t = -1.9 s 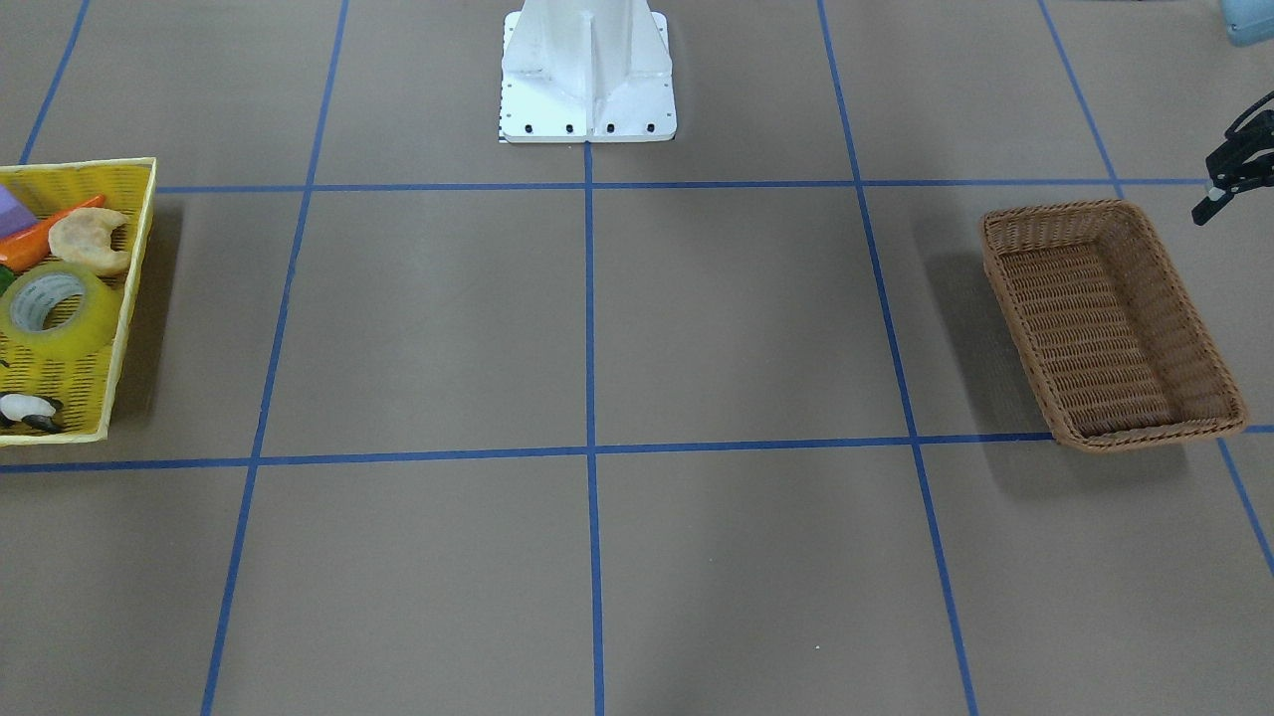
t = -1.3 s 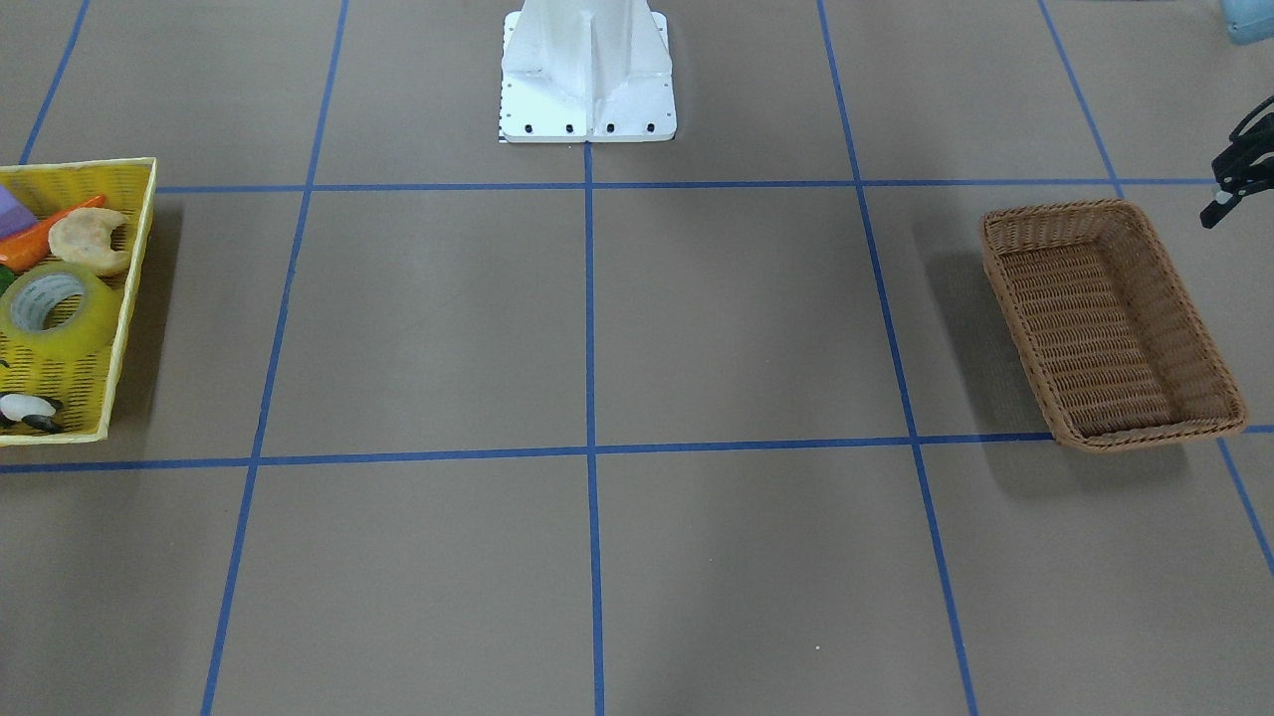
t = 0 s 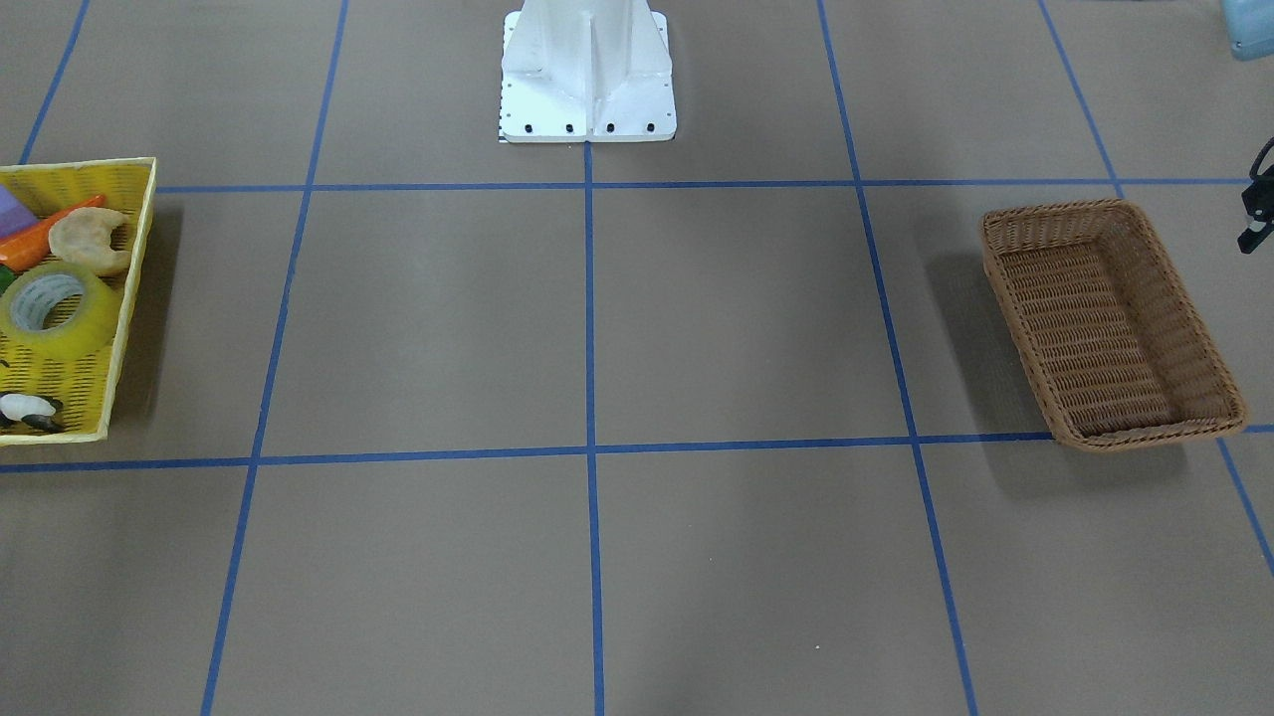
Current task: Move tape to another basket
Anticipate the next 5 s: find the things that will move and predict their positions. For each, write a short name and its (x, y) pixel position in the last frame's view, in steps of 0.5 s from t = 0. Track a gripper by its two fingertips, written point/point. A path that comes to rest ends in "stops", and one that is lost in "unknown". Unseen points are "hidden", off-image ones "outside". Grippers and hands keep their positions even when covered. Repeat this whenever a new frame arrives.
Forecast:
yellow tape roll: (58, 312) (58, 312) (58, 312) (58, 312) (58, 312) (58, 312) (75, 297) (117, 260) (158, 224) (265, 154) (348, 99)
robot's left gripper: outside/(1245, 246) outside/(1245, 241) outside/(1242, 229) outside/(1240, 225) outside/(1238, 218) outside/(1232, 213) outside/(1226, 211) outside/(1216, 207) (1270, 227)/(1189, 199) (1210, 212)/(1145, 182) (1105, 184)/(1054, 153)
robot's right gripper: outside outside outside (67, 278)/outside (72, 295)/(5, 331) (65, 315)/(22, 338) (37, 317)/(21, 326) (33, 296)/(18, 304) (141, 250)/(131, 260) (283, 169)/(275, 181) (350, 99)/(346, 114)

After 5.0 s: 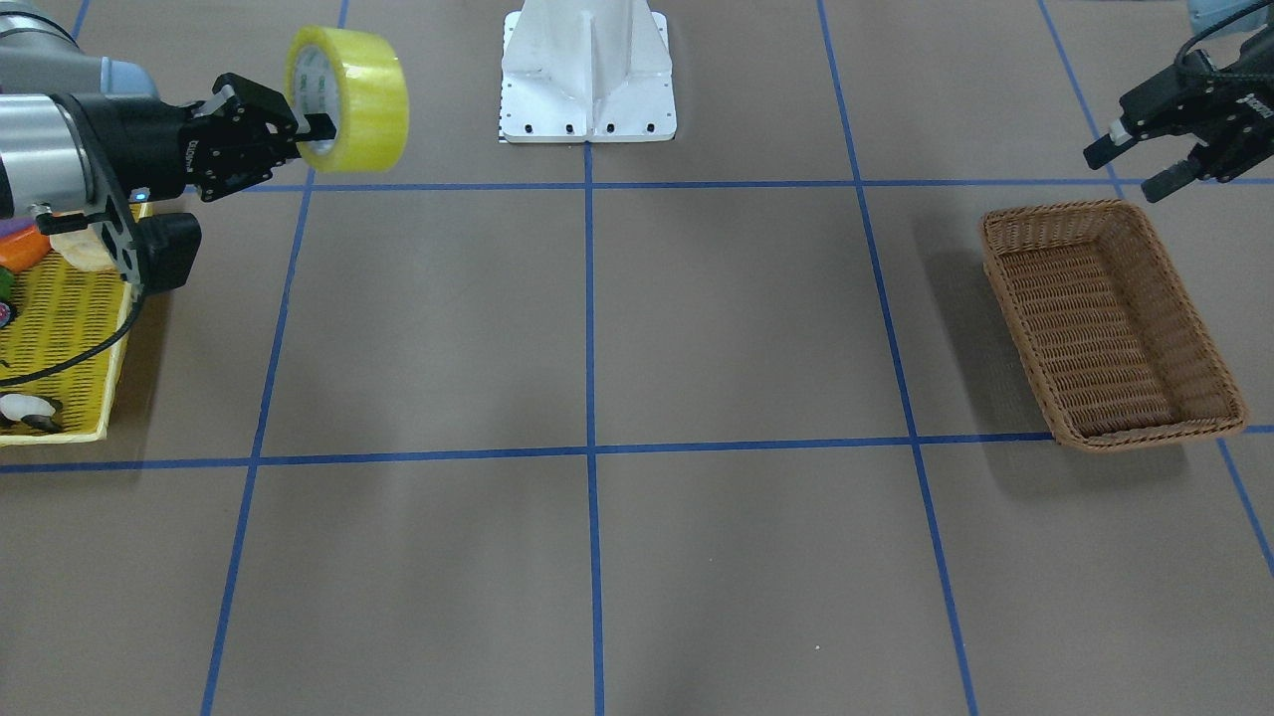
yellow tape roll: (348, 99) (369, 123) (390, 147) (450, 154) (545, 153) (627, 167) (676, 171) (712, 171) (741, 169) (754, 167) (757, 164)
robot's left gripper: (1102, 183)/(1051, 152) (1039, 187)/(993, 153) (1037, 209)/(992, 172) (1035, 214)/(990, 178) (1035, 216)/(991, 181) (1012, 216)/(968, 184) (951, 219)/(912, 187) (861, 201)/(858, 161) (809, 150)/(826, 105) (767, 136)/(785, 88) (757, 129)/(768, 97)
robot's right gripper: (351, 97)/(346, 112) (381, 111)/(378, 125) (396, 185)/(396, 200) (435, 182)/(437, 197) (544, 172)/(542, 187) (624, 192)/(622, 206) (690, 196)/(688, 209) (722, 194)/(720, 207) (740, 195)/(738, 207) (750, 190)/(747, 202) (750, 188)/(747, 201)

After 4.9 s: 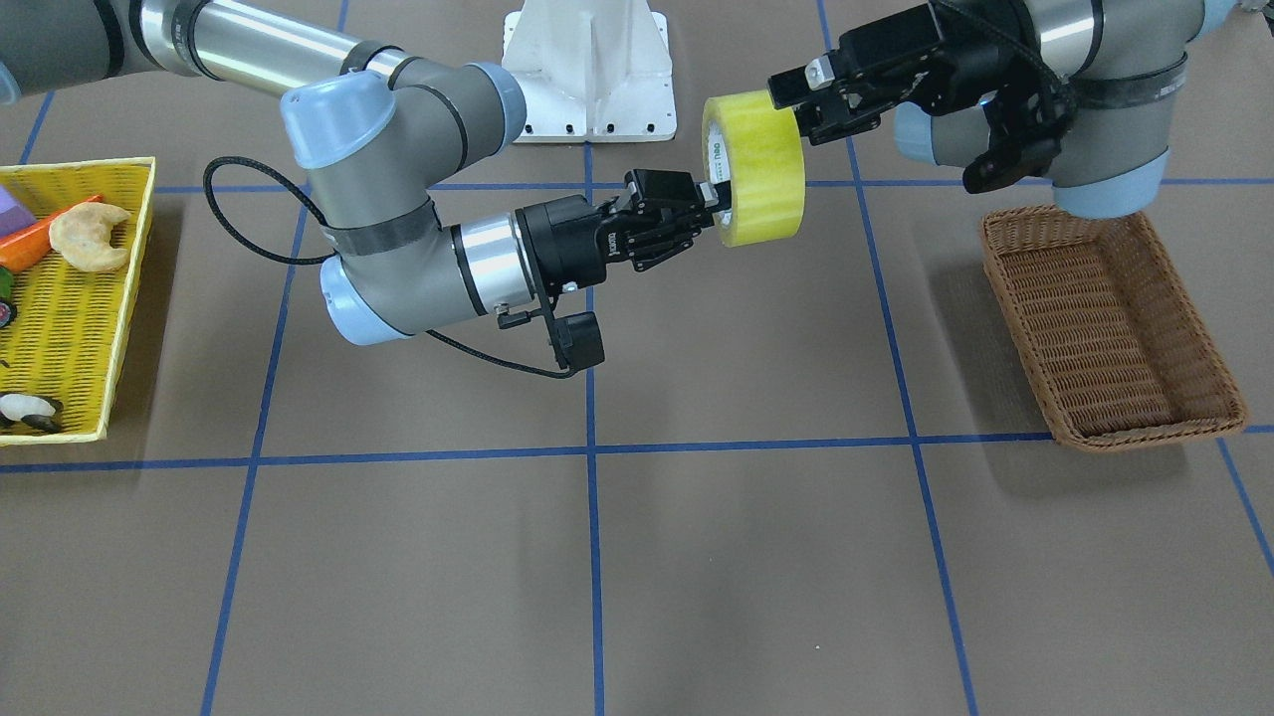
yellow tape roll: (754, 167) (763, 155) (772, 144) (834, 172) (912, 211) (995, 251) (1092, 289) (1153, 304) (1197, 312) stops
robot's left gripper: (759, 131)/(772, 93) (757, 121)/(763, 104) (772, 118)/(778, 103) (820, 120)/(827, 108) (903, 149)/(911, 137) (994, 228)/(994, 218) (1081, 269)/(1074, 263) (1147, 284)/(1135, 280) (1175, 293)/(1161, 289) stops
robot's right gripper: (750, 189)/(747, 202) (754, 189)/(750, 203) (742, 161)/(732, 206) (640, 162)/(638, 217) (521, 174)/(521, 234) (393, 194)/(386, 259) (277, 207)/(261, 272) (190, 214)/(162, 276) (143, 223)/(102, 271) (121, 246)/(60, 270) (72, 300)/outside

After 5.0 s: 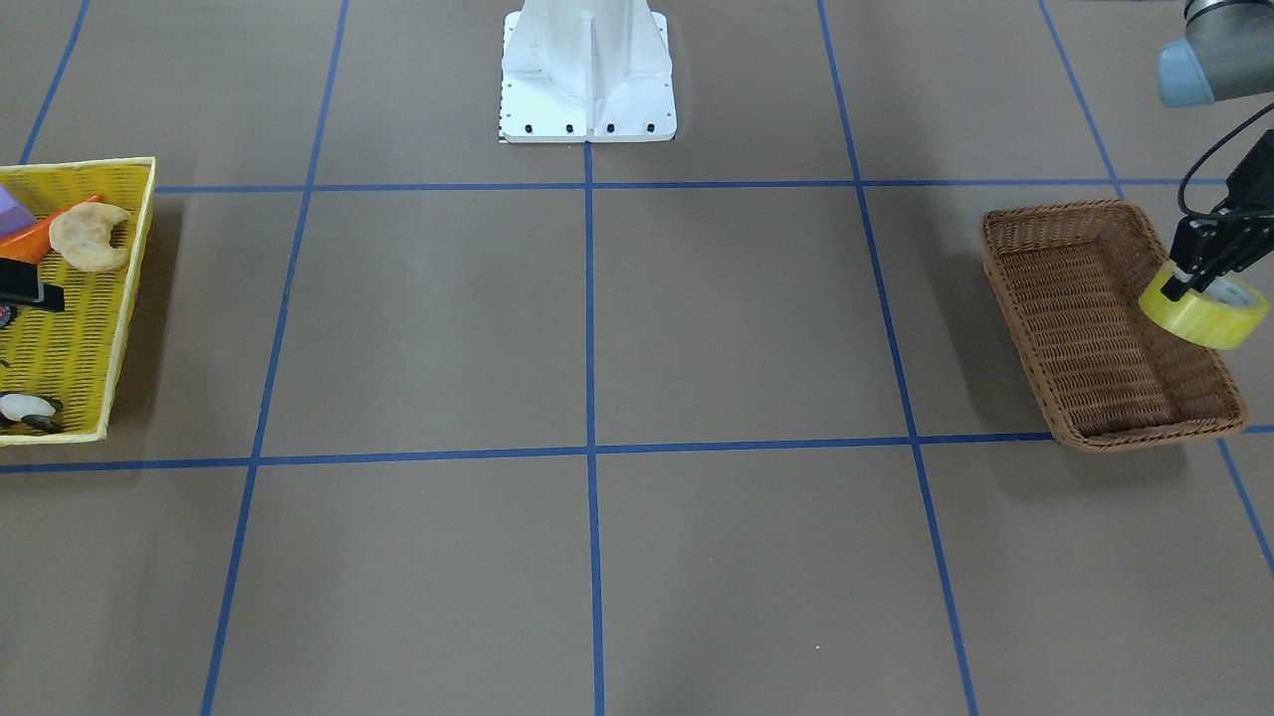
yellow tape roll: (1202, 304) (1162, 301) (1122, 299) (1089, 299) (1079, 308) stops
robot's left gripper: (1182, 294)/(1169, 294) (1140, 275)/(1127, 277) (1080, 271)/(1066, 273) (1069, 287)/(1055, 289) (1076, 294)/(1041, 301) (1130, 281)/(1064, 282) (1193, 282)/(1121, 273) outside/(1201, 269) outside/(1232, 264) outside/(1248, 257) outside/(1245, 258)
robot's right gripper: (71, 301)/outside (42, 322)/outside (24, 338)/outside (21, 342)/outside (22, 342)/outside outside outside outside outside outside outside

